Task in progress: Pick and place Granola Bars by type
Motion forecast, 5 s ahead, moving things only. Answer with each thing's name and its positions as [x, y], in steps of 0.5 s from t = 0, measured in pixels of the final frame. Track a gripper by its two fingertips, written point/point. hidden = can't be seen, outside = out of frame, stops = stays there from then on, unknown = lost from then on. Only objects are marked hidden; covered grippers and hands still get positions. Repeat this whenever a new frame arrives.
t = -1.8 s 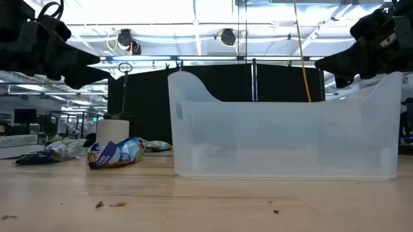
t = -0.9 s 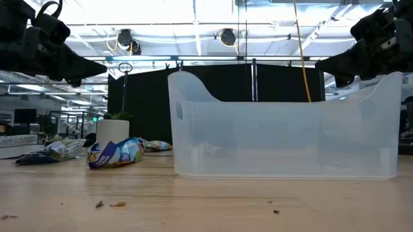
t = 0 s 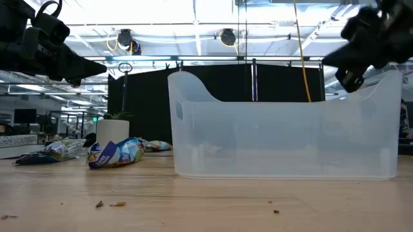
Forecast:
robot's left gripper: [105, 71]/[104, 70] [105, 72]/[104, 72] [106, 78]/[105, 77] stops
robot's right gripper: [324, 60]/[324, 60] [391, 82]/[391, 82] outside outside outside outside [402, 139]/outside [410, 147]/outside outside outside [386, 149]/[386, 149]

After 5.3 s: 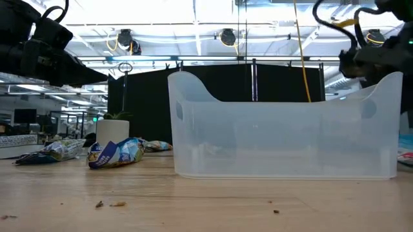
blue granola bar with red ends: [403, 146] [375, 132] [347, 119] [318, 106] [306, 80] [308, 65] [315, 51] [321, 37] [328, 23] [303, 10] [267, 10]
robot's right gripper: [359, 129]/[359, 129] [329, 94]/[329, 94] [318, 78]/[318, 78] [316, 75]/[316, 75] [304, 47]/[304, 47] [312, 28]/[312, 28] [324, 20]/[324, 20] [327, 2]/[327, 2] outside outside outside

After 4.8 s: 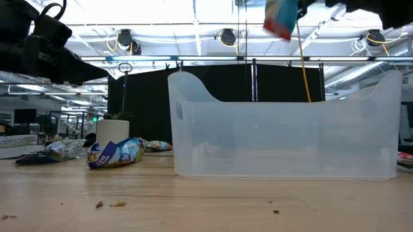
blue granola bar with red ends: [283, 2] [244, 23] [230, 62] [232, 79] [234, 95] [233, 105] [231, 100] [230, 97] [230, 96] [230, 94] [231, 125]
robot's right gripper: outside outside [230, 11]/[230, 11] [227, 37]/[227, 37] [229, 47]/[229, 47] [221, 57]/[221, 57] [220, 49]/[217, 54] [211, 46]/[207, 59] [208, 49]/[205, 61] [224, 28]/[213, 48] [217, 71]/[214, 82]

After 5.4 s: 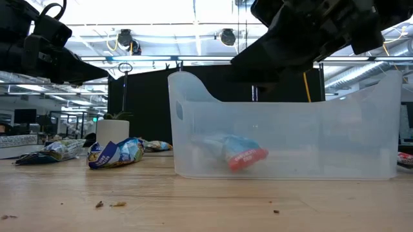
robot's right gripper: [226, 61]/[219, 76] [288, 10]/[275, 30] [382, 92]/[382, 100] outside outside outside outside outside outside outside outside

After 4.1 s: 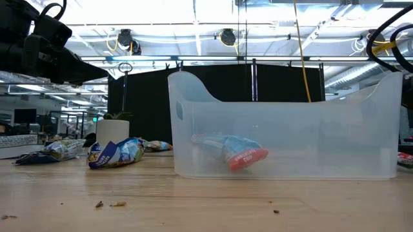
red and white Chewy granola bar: hidden hidden hidden hidden [399, 123] [371, 85] [349, 48] [349, 24] [340, 5] [296, 1] [286, 4]
robot's right gripper: outside outside outside outside [381, 113]/[381, 113] [346, 68]/[346, 68] [328, 12]/[328, 12] [334, 3]/[334, 3] outside outside outside

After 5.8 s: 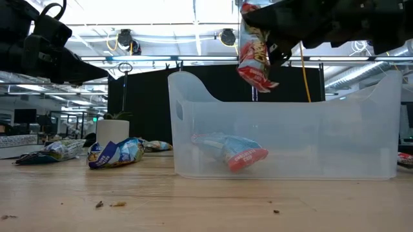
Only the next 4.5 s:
red and white Chewy granola bar: [256, 48] [257, 66] [258, 85] [262, 94] [267, 104] [268, 105] [273, 109] [285, 117] [294, 127] [287, 145]
robot's right gripper: [239, 18]/[239, 19] [235, 39]/[235, 39] [237, 52]/[237, 52] [242, 56]/[242, 56] [244, 66]/[244, 67] [244, 66]/[244, 66] [244, 63]/[243, 66] [246, 57]/[241, 68] stops

